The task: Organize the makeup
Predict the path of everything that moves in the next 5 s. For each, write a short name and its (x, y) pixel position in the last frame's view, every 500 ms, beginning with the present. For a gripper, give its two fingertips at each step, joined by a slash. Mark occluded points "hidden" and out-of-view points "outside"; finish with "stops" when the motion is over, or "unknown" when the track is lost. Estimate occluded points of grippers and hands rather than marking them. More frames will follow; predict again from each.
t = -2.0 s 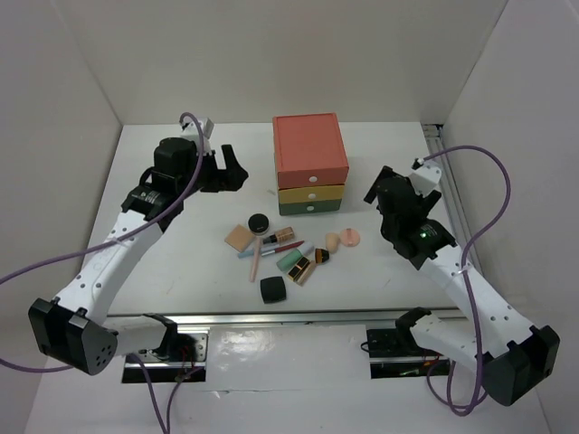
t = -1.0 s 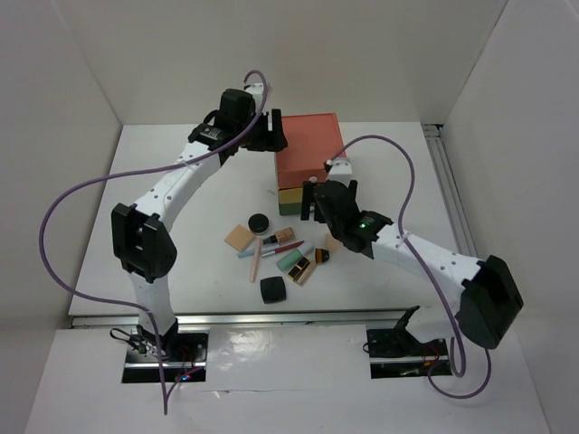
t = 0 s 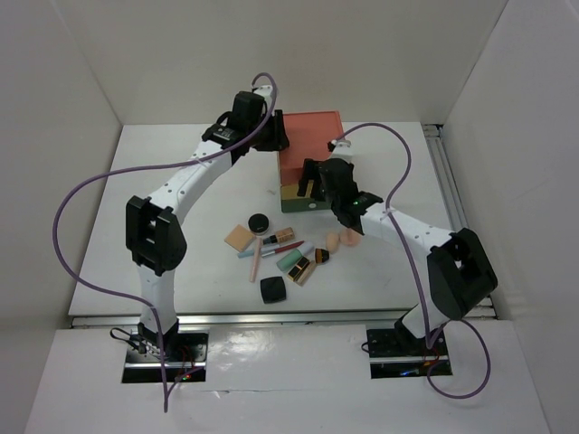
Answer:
red drawer with white knob: (312, 153) (312, 151) (311, 149) (311, 147) (311, 146) (310, 145) (311, 145) (313, 161) (318, 185) stops
robot's left gripper: (277, 144)/(289, 144) (277, 142)/(287, 142) (277, 141)/(285, 141) (276, 141)/(285, 141) (276, 141)/(284, 141) (276, 140)/(284, 140) (276, 140)/(283, 140) (276, 140)/(283, 140) (276, 140)/(283, 140) (254, 143)/(283, 145) (199, 221)/(230, 213)
robot's right gripper: (301, 181)/(327, 184) (302, 174)/(326, 178) (307, 165)/(319, 168) (303, 164)/(317, 167) (301, 168)/(319, 172) (306, 166)/(325, 169) (308, 164)/(317, 164) (314, 179)/(320, 179) (319, 210)/(326, 210) (302, 220)/(332, 214) (265, 299)/(291, 281)

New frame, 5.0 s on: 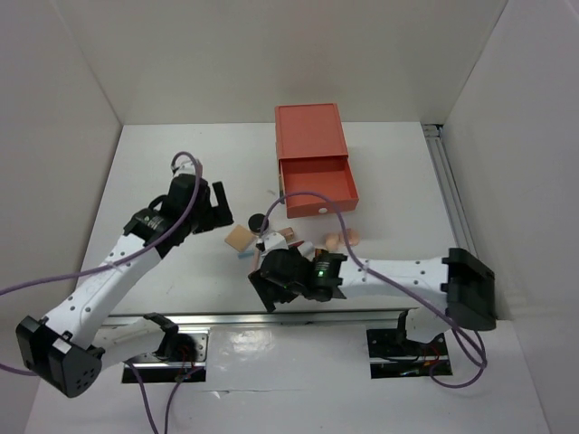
black square compact: (273, 289) hidden (268, 289) (261, 265) (304, 197) (318, 190) stops
robot's left gripper: (199, 221)/(230, 213) (191, 243)/(221, 233) (186, 245)/(217, 234) (188, 245)/(218, 234) (200, 243)/(231, 235) (210, 242)/(240, 236) (228, 227)/(256, 231) (242, 219)/(268, 222) (248, 217)/(268, 218) (249, 222)/(273, 224) (253, 225)/(276, 227)
robot's right gripper: (265, 299)/(291, 281) (264, 307)/(290, 292) (260, 295)/(281, 285) (242, 263)/(265, 249) (298, 175)/(324, 174) (306, 181)/(337, 179) (311, 171)/(344, 170) (331, 158)/(367, 160) (341, 158)/(377, 163) (343, 161)/(378, 167) (344, 165)/(379, 170)

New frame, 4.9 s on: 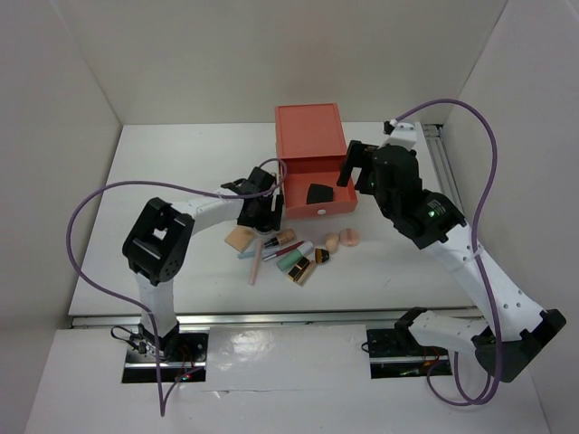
round jar with black lid: (265, 226) (253, 210) hidden hidden (299, 202) stops
pale pink makeup stick: (256, 262) (257, 267) (257, 268) (257, 268) (257, 268) (257, 268) (257, 268) (257, 268) (257, 268) (260, 269) (264, 272)
rose-gold lipstick tube: (307, 273) (307, 273) (307, 273) (307, 273) (307, 273) hidden hidden hidden (313, 278) (328, 285) (347, 293)
robot's left gripper: (252, 226)/(276, 228) (243, 220)/(264, 223) (259, 148)/(285, 152) (290, 174)/(319, 184) (267, 161)/(300, 171) (203, 236)/(235, 231) (182, 251)/(213, 237) stops
robot's right gripper: (343, 165)/(378, 170) (347, 166)/(382, 172) (356, 178)/(391, 184) (361, 182)/(396, 189) (318, 208)/(349, 196) (278, 288)/(304, 268) (251, 262)/(279, 262) (269, 257)/(293, 264) (276, 251)/(297, 261) (284, 254)/(300, 262) (288, 257)/(298, 261)

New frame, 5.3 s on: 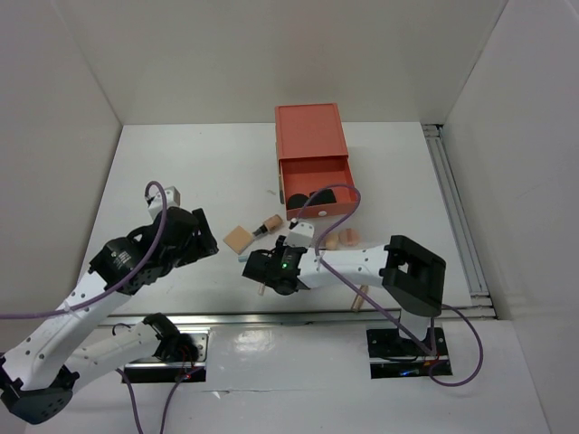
green tube with white cap: hidden (258, 249) (307, 186) (324, 189) (325, 194) stops
foundation bottle with black cap: (268, 226) (261, 215) (250, 202) (240, 191) (230, 178) (227, 171) (230, 168) (233, 168) (236, 168) (248, 140) (296, 162)
pale pink makeup stick: (267, 274) (281, 276) (286, 277) stops
rose-gold lipstick tube: (360, 298) (376, 305) (385, 318) stops
robot's left gripper: (181, 251)/(214, 240) (204, 232)/(235, 224) (229, 190)/(251, 192) (235, 173)/(254, 181) (227, 160)/(247, 168) (220, 160)/(238, 170) (215, 167)/(233, 174) (232, 164)/(249, 170) (234, 163)/(245, 165) (238, 128)/(251, 131) (324, 148)/(333, 161)
robot's right gripper: (283, 257)/(294, 260) (257, 263)/(267, 255) (306, 185)/(313, 175) (322, 196)/(333, 176) (324, 179)/(341, 152) (340, 160)/(362, 136) (348, 153)/(373, 129) (349, 157)/(376, 137) (352, 158)/(380, 140) (382, 144)/(415, 149) (392, 156)/(424, 167)

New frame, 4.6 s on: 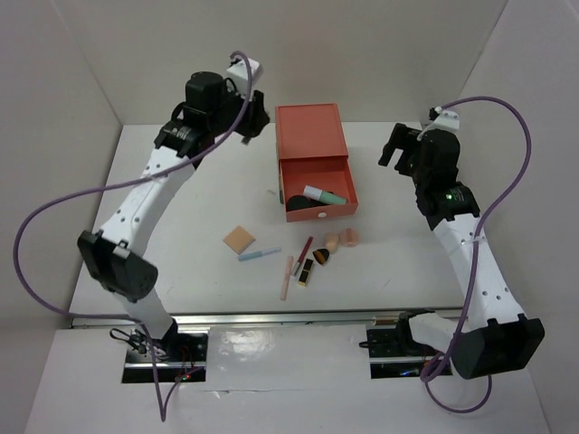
foundation bottle with black cap: (254, 128) (305, 170) (317, 180) (314, 186) stops
tan square palette: (239, 240) (239, 240) (239, 240) (239, 240) (239, 240) (239, 240) (239, 240) (238, 242) (236, 242) (246, 195) (294, 166)
robot's left gripper: (255, 113)/(269, 119) (331, 160)/(339, 172) (328, 160)/(340, 178) (313, 134)/(337, 158) (238, 138)/(269, 141) (206, 216)/(235, 214) (223, 228)/(248, 232) (231, 233)/(255, 241) (231, 236)/(252, 242) (227, 195)/(252, 198) (291, 151)/(315, 166)
robot's right gripper: (386, 147)/(419, 155) (393, 156)/(424, 167) (391, 158)/(422, 169) (382, 168)/(414, 173) (349, 191)/(381, 187) (358, 196)/(393, 196) (347, 202)/(380, 199) (346, 201)/(379, 197) (346, 202)/(379, 198) (352, 198)/(386, 195) (364, 193)/(399, 194)

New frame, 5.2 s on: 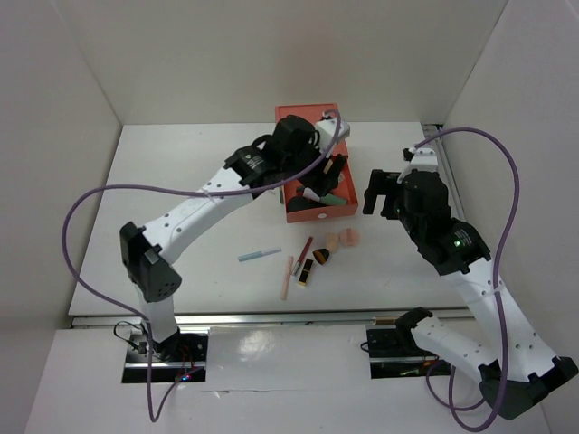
red drawer with white knob: (318, 190) (318, 190) (318, 190) (318, 190) (318, 190) (317, 187) (314, 166) (313, 146) (313, 141) stops
tan square palette: (327, 166) (319, 173) (315, 171) (315, 171) (315, 171) (314, 170) hidden hidden hidden hidden hidden
robot's left gripper: (317, 166)/(336, 183) (315, 166)/(334, 185) (313, 155)/(336, 176) (262, 116)/(293, 124) (271, 139)/(297, 139) (277, 139)/(300, 138) stops
robot's right gripper: (367, 192)/(402, 193) (367, 194)/(402, 195) (366, 194)/(401, 195) (334, 219)/(352, 209) (323, 238)/(325, 237) (323, 220)/(325, 219) (315, 194)/(317, 194) (316, 172)/(325, 173) (312, 171)/(332, 174) (308, 174)/(328, 177) (307, 180)/(318, 180)

